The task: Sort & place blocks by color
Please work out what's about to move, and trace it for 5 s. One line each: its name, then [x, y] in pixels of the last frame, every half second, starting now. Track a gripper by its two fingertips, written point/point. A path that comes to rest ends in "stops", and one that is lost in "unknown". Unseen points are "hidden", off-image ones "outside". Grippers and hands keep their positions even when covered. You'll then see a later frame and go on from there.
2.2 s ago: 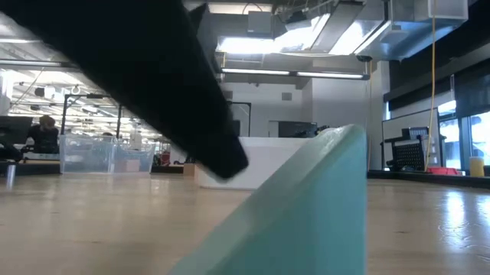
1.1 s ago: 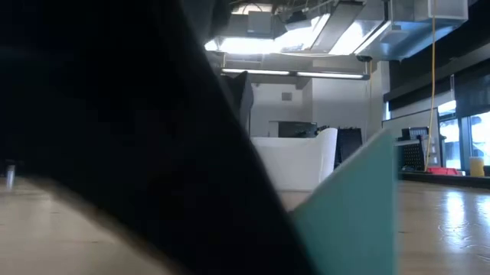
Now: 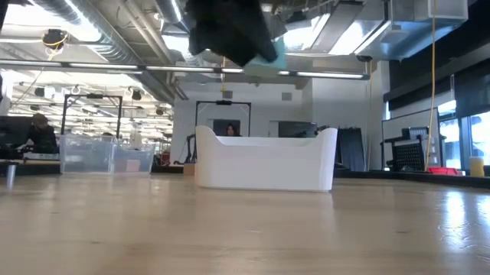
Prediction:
teal wedge block: [267, 61] [248, 116] [244, 137] hidden hidden hidden hidden hidden hidden hidden hidden
robot's left gripper: [270, 74]/[280, 65] [245, 121]/[252, 119] [239, 141]/[246, 140] [239, 134]/[248, 130] [189, 83]/[202, 79] [179, 115]/[192, 114] [188, 150]/[200, 149] [185, 159]/[197, 159] [186, 159]/[199, 158] [186, 160]/[199, 159] [184, 175]/[195, 176]

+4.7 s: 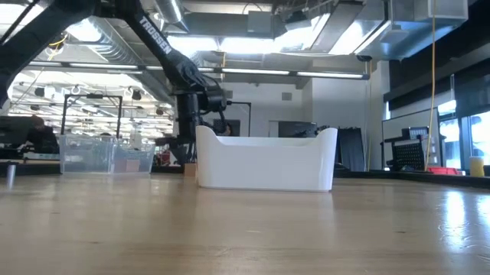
long wooden block: [193, 170] [189, 160] [167, 124] [131, 105] [105, 121] [101, 148] [95, 165] stops
robot's left gripper: [186, 170]/[199, 170] [187, 172]/[194, 173] [173, 131]/[180, 132] [124, 93]/[131, 95] [102, 128]/[110, 132] [97, 150]/[107, 152] [95, 149]/[109, 152] [89, 98]/[100, 93] [16, 52]/[4, 28] outside outside

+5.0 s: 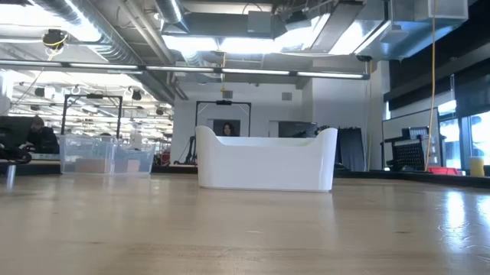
small wooden block: hidden hidden hidden hidden hidden hidden hidden [68, 83] [103, 102] [111, 124] [119, 146]
robot's left gripper: outside outside outside outside outside outside outside [78, 92]/[85, 89] [112, 105]/[120, 105] [118, 127]/[126, 127] [112, 155]/[120, 157]

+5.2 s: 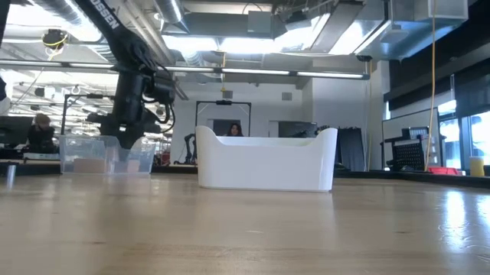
small wooden block: [122, 154] [120, 165] stops
robot's left gripper: [113, 159]/[120, 161] [115, 156]/[128, 158] [151, 87]/[160, 84] [153, 67]/[163, 62] [154, 67]/[163, 61] [155, 67]/[164, 61] [155, 67]/[164, 61] [155, 67]/[164, 61] [155, 67]/[164, 61] [154, 67]/[164, 61] [155, 65]/[160, 57]
robot's right gripper: outside outside [281, 23]/[283, 24] [278, 74]/[281, 75] [270, 126]/[268, 126] [270, 152]/[267, 153] [272, 168]/[268, 168] [271, 170]/[267, 169] [272, 179]/[269, 178] [273, 148]/[271, 149] [278, 85]/[275, 90]

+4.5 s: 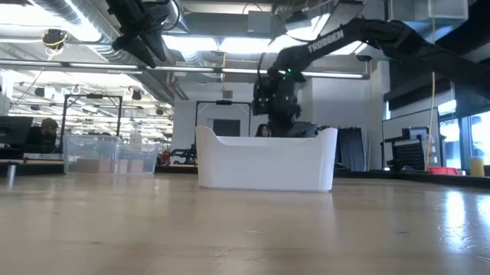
long wooden block: hidden hidden [372, 30] [434, 13] hidden hidden hidden hidden hidden hidden hidden
robot's left gripper: [154, 67]/[164, 61] [155, 65]/[160, 57] [164, 52]/[163, 39] [173, 33]/[166, 16] [172, 30]/[164, 12] [172, 33]/[166, 16] [172, 33]/[166, 16] [161, 14]/outside outside outside outside
robot's right gripper: [273, 148]/[271, 149] [278, 85]/[275, 90] [328, 35]/[324, 43] [483, 4]/[478, 19] outside outside outside outside outside outside outside

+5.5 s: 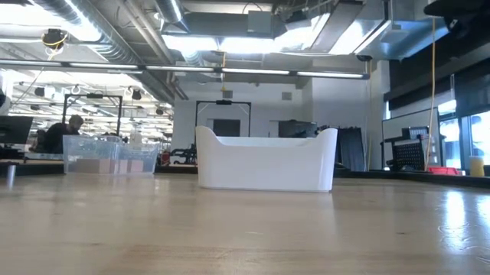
robot's left gripper: outside outside [124, 22]/[115, 7] [132, 51]/[121, 38] [133, 71]/[120, 62] [128, 68]/[112, 55] stops
robot's right gripper: [426, 10]/[426, 11] [433, 20]/[433, 20] outside [467, 28]/[467, 28] [465, 45]/[465, 45] [437, 55]/[435, 56] [425, 63]/[423, 63] stops

